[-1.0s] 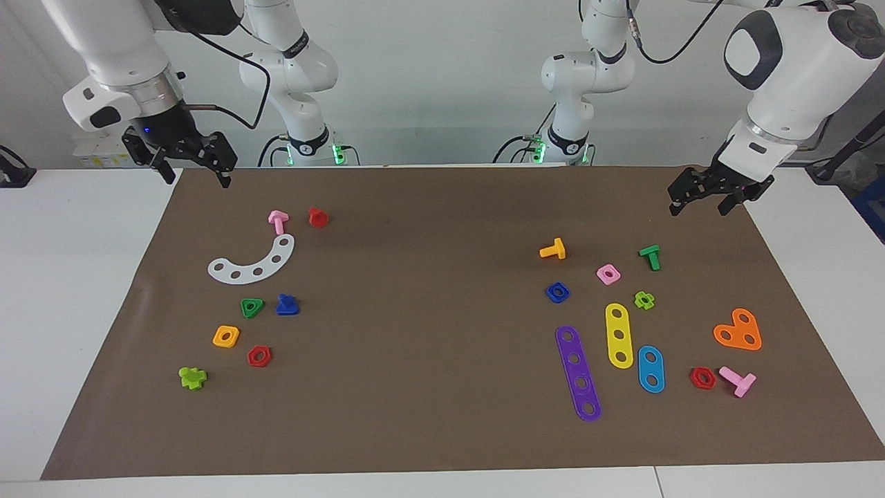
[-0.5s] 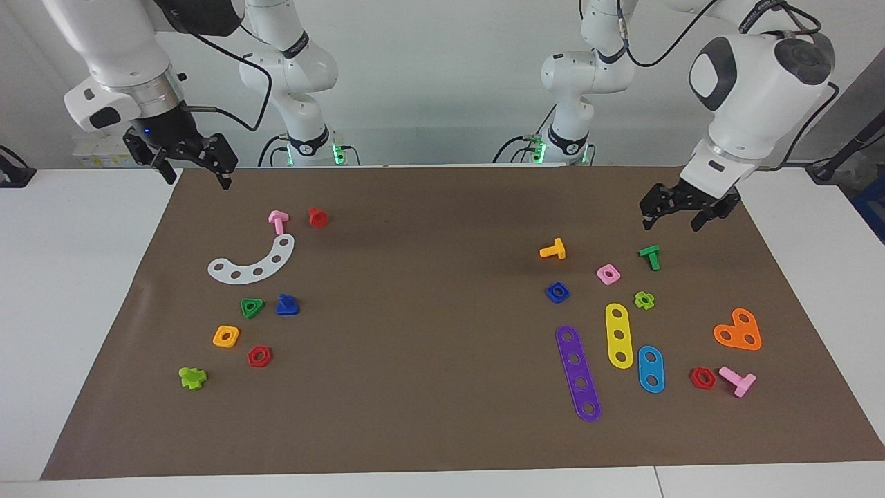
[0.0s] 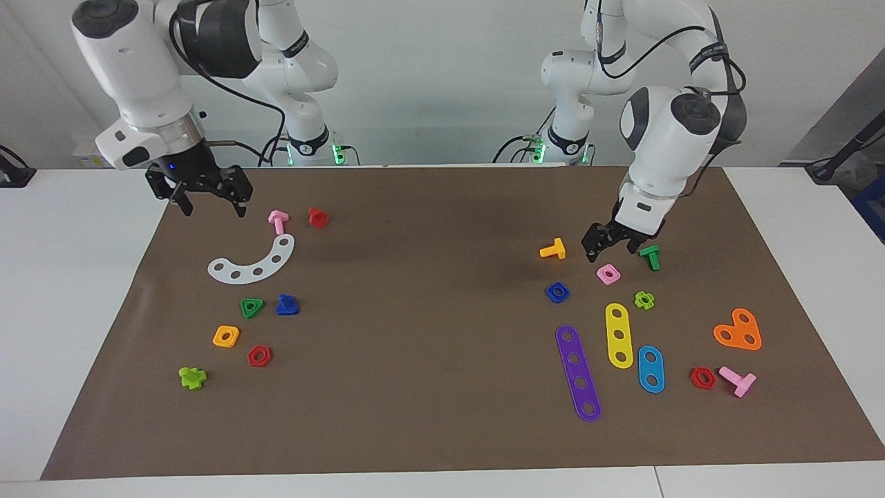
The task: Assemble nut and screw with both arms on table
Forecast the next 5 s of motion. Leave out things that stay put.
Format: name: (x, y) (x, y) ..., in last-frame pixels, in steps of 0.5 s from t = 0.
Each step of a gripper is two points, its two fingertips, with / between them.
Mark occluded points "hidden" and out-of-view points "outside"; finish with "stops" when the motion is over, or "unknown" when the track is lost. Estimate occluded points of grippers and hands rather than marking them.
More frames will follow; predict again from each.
blue triangular-head screw: (288, 306) (288, 306) (288, 306) (288, 306) (288, 306) (288, 306) (334, 298) (395, 289) (445, 299) stops
blue square nut: (557, 292) (557, 292) (557, 292) (557, 292) (558, 293) (559, 293) (566, 290) (577, 286) (583, 283) (565, 281) (516, 281)
robot's left gripper: (594, 259)/(631, 250) (575, 280)/(602, 262) (551, 295)/(577, 278) (542, 298)/(564, 285) (550, 298)/(566, 289) (552, 296)/(566, 289) (556, 297)/(572, 290) (571, 288)/(589, 280) (571, 284)/(589, 277) (546, 281)/(564, 276) (506, 281)/(525, 278)
robot's right gripper: (191, 210)/(240, 212) (240, 277)/(284, 271) (263, 305)/(296, 299) (275, 304)/(295, 300) (275, 307)/(293, 304) (280, 307)/(288, 305) (299, 292)/(307, 291) (409, 286)/(417, 286) (443, 299)/(450, 299) (441, 301)/(454, 301) (378, 281)/(420, 285)

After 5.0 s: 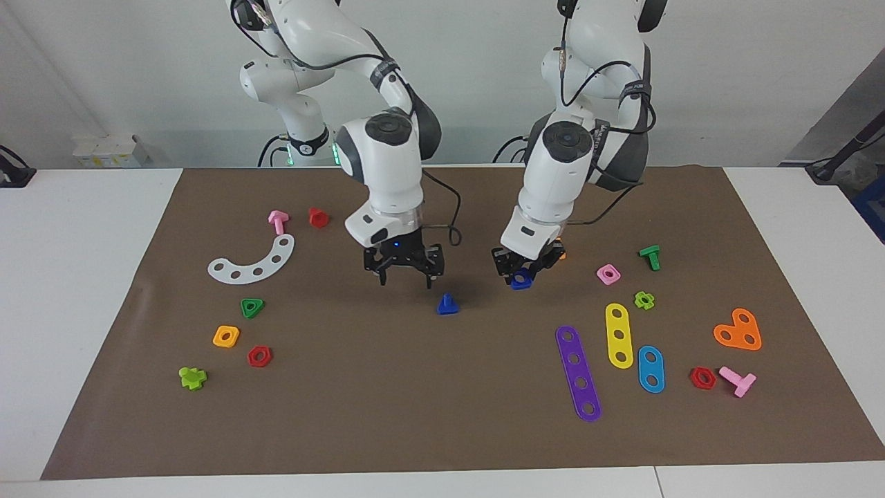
blue square nut: (520, 281) (480, 288) (455, 292) (448, 292) stops
robot's left gripper: (510, 281)/(530, 278) (468, 289)/(488, 288) (444, 294)/(463, 294) (437, 294)/(457, 294) (438, 294)/(456, 294) (437, 295)/(456, 295) (438, 294)/(456, 295) (433, 291)/(471, 291) (525, 260)/(569, 257) (613, 228)/(656, 228) (653, 196)/(698, 195)
robot's right gripper: (388, 284)/(429, 287) (278, 262)/(325, 268) (210, 214)/(258, 221) (169, 187)/(218, 194) (160, 168)/(210, 176) (165, 170)/(215, 177) (173, 170)/(222, 176) stops

